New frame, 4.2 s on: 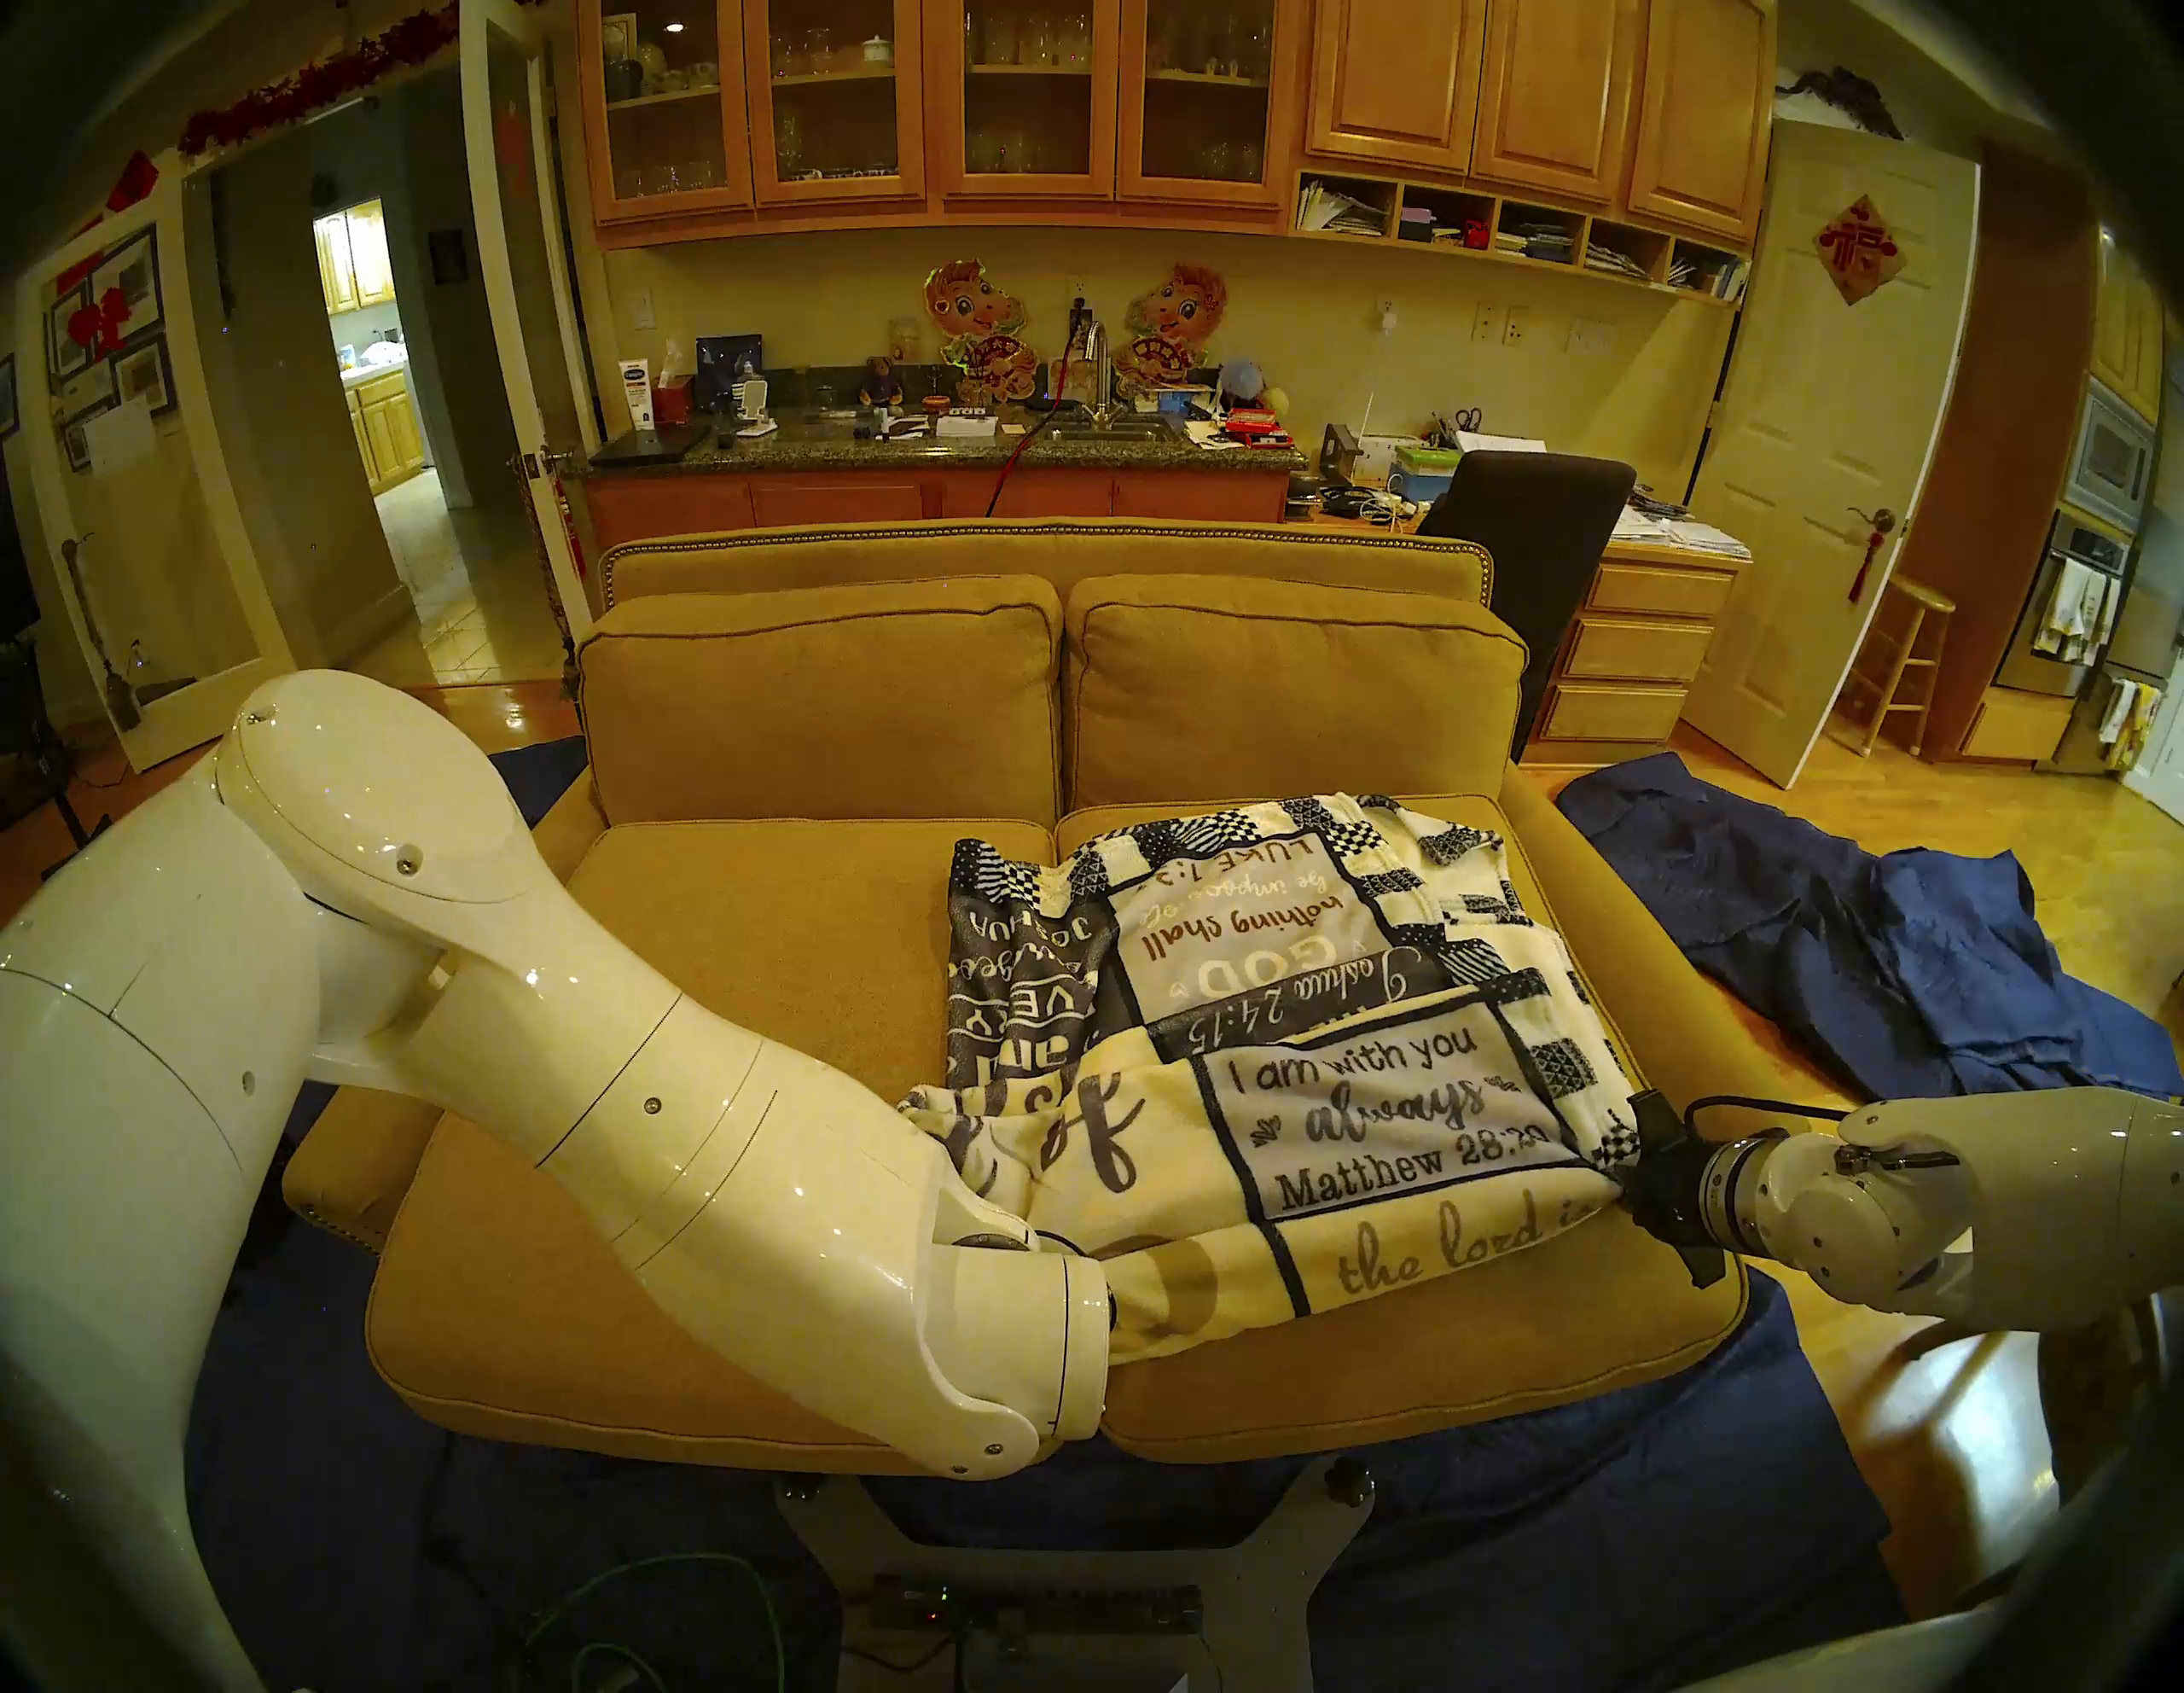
cream and navy blanket with printed text: (1263, 1075) (1257, 1080) (1252, 1085) (1250, 1079) (1245, 1059) (1245, 1042) (1251, 1033) (1261, 1023) (1268, 1010) (1267, 996) (1252, 987)
robot's left gripper: (972, 1306)/(969, 1327) (976, 1316)/(974, 1338) (992, 1357)/(990, 1380) (990, 1351)/(990, 1374) (994, 1319)/(994, 1341) (995, 1280)/(996, 1302) (1014, 1254)/(1014, 1276) (1051, 1252)/(1051, 1274) (1075, 1230)/(1075, 1253) (1060, 1207)/(1060, 1229) (977, 1113)/(978, 1134)
robot's right gripper: (1635, 1187)/(1634, 1184) (1649, 1184)/(1648, 1181) (1661, 1171)/(1660, 1169) (1669, 1145)/(1668, 1142) (1666, 1068)/(1665, 1066) (1669, 1018)/(1669, 1015) (1688, 1009)/(1688, 1007) (1712, 987)/(1711, 984) (1727, 921)/(1726, 919) (1726, 866)/(1726, 864) (1708, 843)/(1708, 840)

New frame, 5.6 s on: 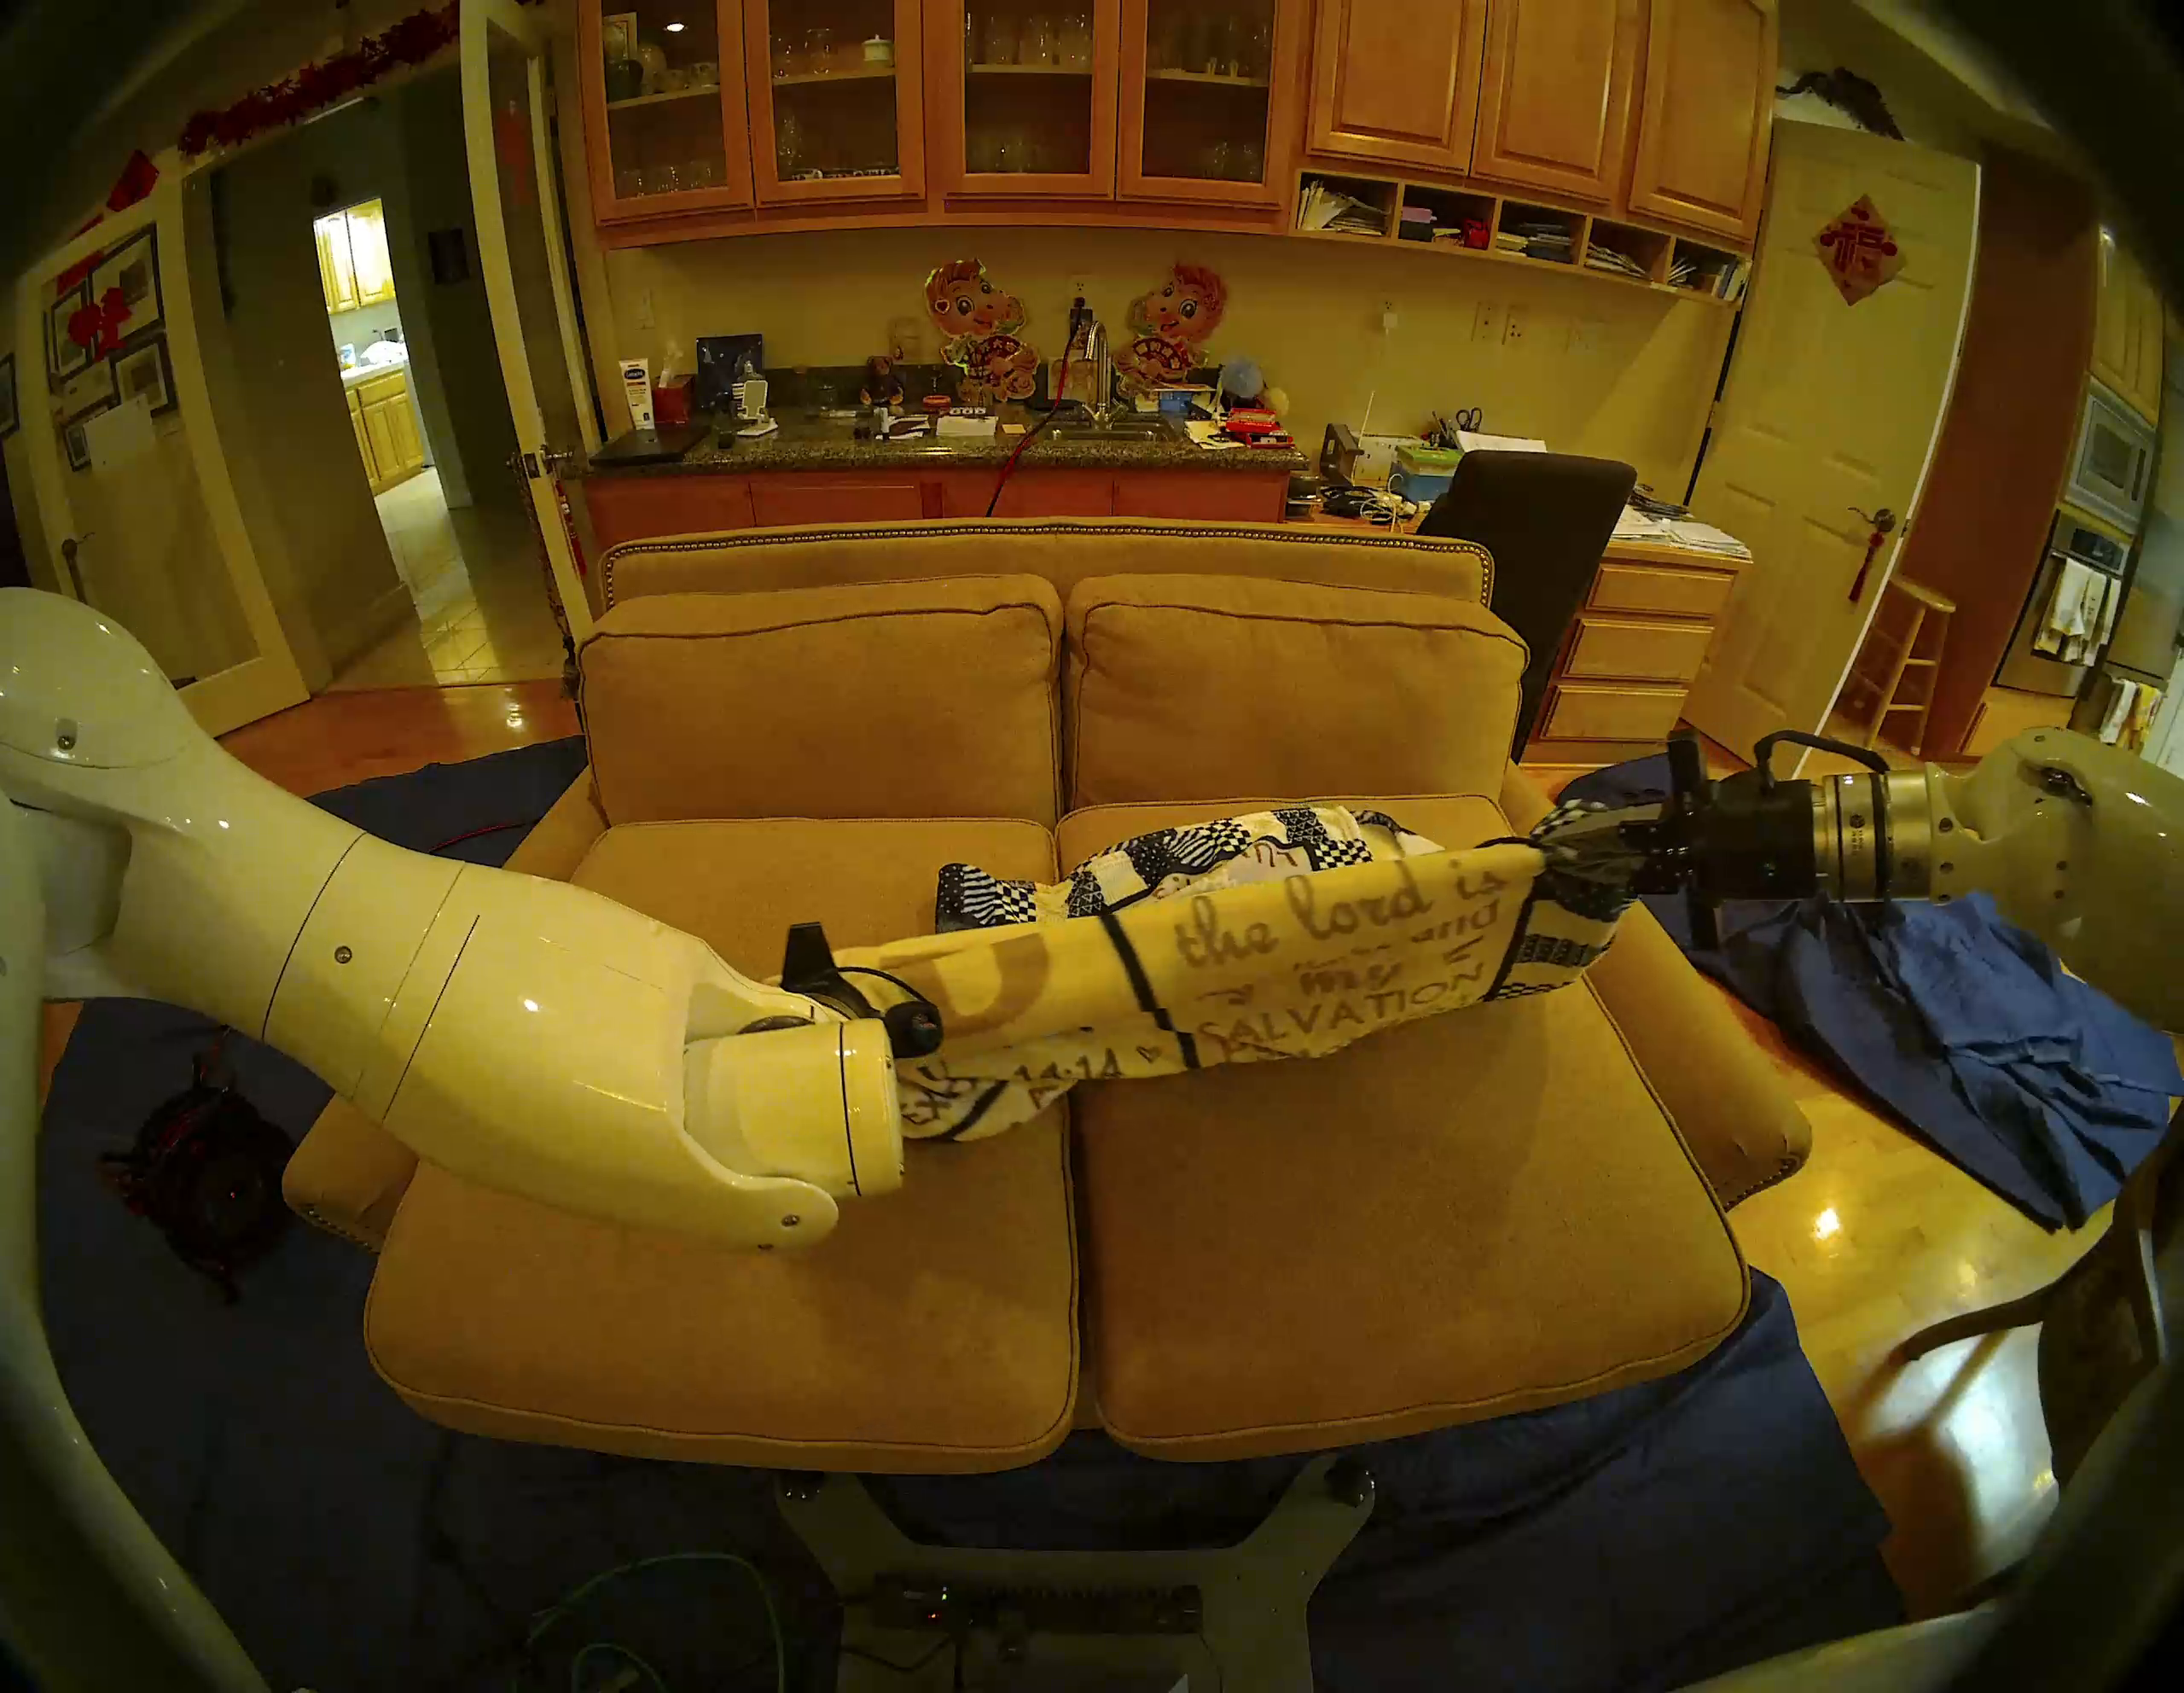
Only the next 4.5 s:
cream and navy blanket with printed text: (1218, 962) (1186, 947) (1183, 937) (1196, 922) (1209, 909) (1219, 902) (1224, 899) (1222, 903) stops
robot's left gripper: (827, 1007)/(829, 1025) (751, 949)/(752, 966) (781, 915)/(782, 931) (817, 886)/(819, 901) (853, 848)/(854, 863) (885, 838)/(887, 853) (895, 841)/(896, 855) (917, 866)/(918, 880) (929, 861)/(930, 881) (936, 804)/(938, 879)
robot's right gripper: (1608, 846)/(1607, 843) (1498, 869)/(1498, 867) (1493, 821)/(1493, 818) (1497, 773)/(1497, 770) (1491, 720)/(1490, 718) (1485, 705)/(1484, 703) (1466, 723)/(1465, 721) (1452, 742)/(1451, 740) (1435, 744)/(1434, 742) (1441, 739)/(1434, 710)

